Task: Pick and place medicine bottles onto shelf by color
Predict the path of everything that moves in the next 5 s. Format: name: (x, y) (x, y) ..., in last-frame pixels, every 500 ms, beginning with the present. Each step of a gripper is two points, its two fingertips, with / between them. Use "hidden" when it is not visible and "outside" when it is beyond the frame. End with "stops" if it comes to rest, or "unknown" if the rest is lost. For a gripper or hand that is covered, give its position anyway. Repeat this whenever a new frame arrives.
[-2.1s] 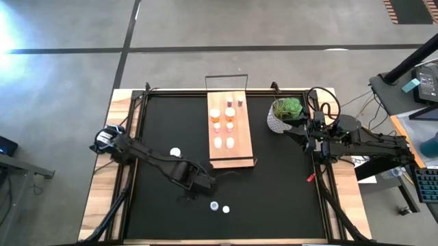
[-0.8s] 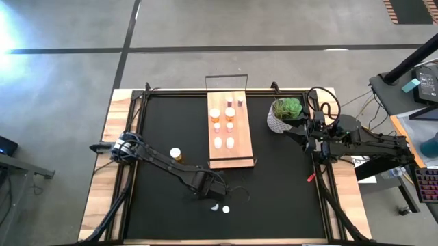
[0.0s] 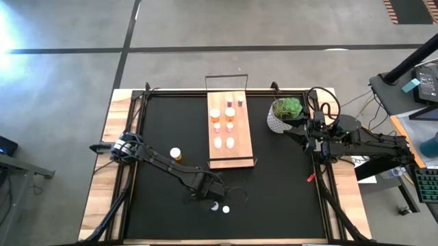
amber pill bottle with white cap: (177, 154) (177, 154) hidden (177, 154) (177, 154) (177, 154) (177, 154) (178, 156) (183, 163) (194, 172) (208, 182)
left gripper: (209, 183)/(201, 200) (208, 177)/(199, 195) (183, 160)/(177, 180) (175, 149)/(171, 170) (176, 146)/(173, 167) (179, 146)/(176, 167) (181, 150)/(179, 165) (182, 153)/(180, 164) (188, 159)/(185, 170) (199, 169)/(195, 179) (213, 178)/(208, 188)

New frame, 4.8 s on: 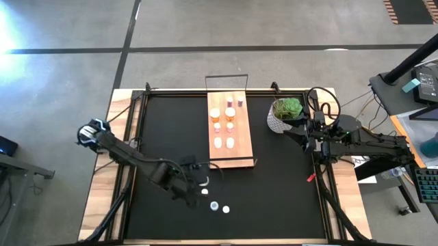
amber pill bottle with white cap: (205, 181) (214, 184) (222, 188) stops
left gripper: (209, 177)/(205, 187) (218, 181)/(213, 190) (225, 184)/(220, 194) (228, 185)/(223, 195) (229, 184)/(223, 196) (230, 181)/(221, 198) (219, 173)/(211, 191) (193, 156)/(189, 172) (166, 139)/(167, 153) (167, 138)/(168, 153) (170, 137)/(170, 154)

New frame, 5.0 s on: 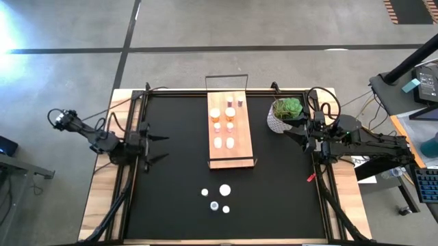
small white bottle with label: (226, 209) (226, 209) (226, 209) (226, 209) (226, 209) (226, 209) (226, 209) (226, 209) (230, 207) (227, 173) (217, 120)
left gripper: (170, 137)/(170, 154) (200, 159)/(191, 178) (235, 191)/(223, 209) (236, 207)/(225, 225) (234, 204)/(223, 221) (232, 202)/(221, 218) (231, 203)/(223, 215) (230, 206)/(225, 213) (232, 203)/(228, 210) (229, 170)/(227, 177) (219, 116)/(220, 124)

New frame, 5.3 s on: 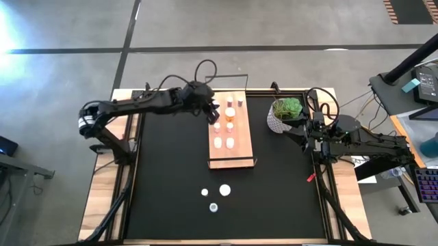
left gripper: (218, 101)/(220, 109) (217, 99)/(219, 107) (217, 99)/(219, 107) (217, 99)/(219, 107) (216, 96)/(220, 110) (201, 90)/(206, 104) (180, 94)/(184, 104) (176, 108)/(178, 116) (175, 115)/(174, 122) (179, 118)/(178, 124) (182, 121)/(183, 127)

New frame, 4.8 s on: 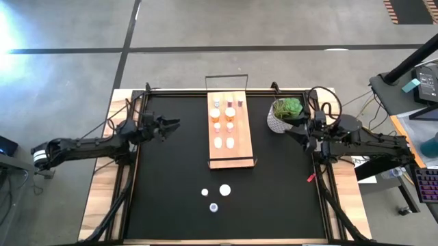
left gripper: (181, 120)/(181, 125) (185, 124)/(185, 129) (182, 124)/(183, 128) (176, 120)/(176, 125) (167, 114)/(165, 120) (160, 112)/(159, 117) stops
right gripper: (283, 120)/(284, 131) (281, 116)/(281, 126) (278, 119)/(279, 127) (266, 123)/(266, 132) (249, 132)/(246, 141) (236, 145)/(235, 156) (221, 160)/(226, 173) (222, 159)/(227, 173) (221, 160)/(226, 174) (220, 163)/(225, 177) (216, 170)/(222, 184)

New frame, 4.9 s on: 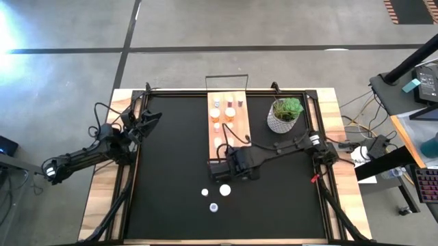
right gripper: (217, 168)/(222, 182) (214, 177)/(219, 191) (212, 182)/(218, 196) (212, 183)/(218, 197) (212, 184)/(218, 198) (212, 192)/(219, 206) (211, 197)/(220, 210) (210, 201)/(220, 214) (210, 204)/(219, 216) (210, 201)/(218, 214) (210, 203)/(217, 212)

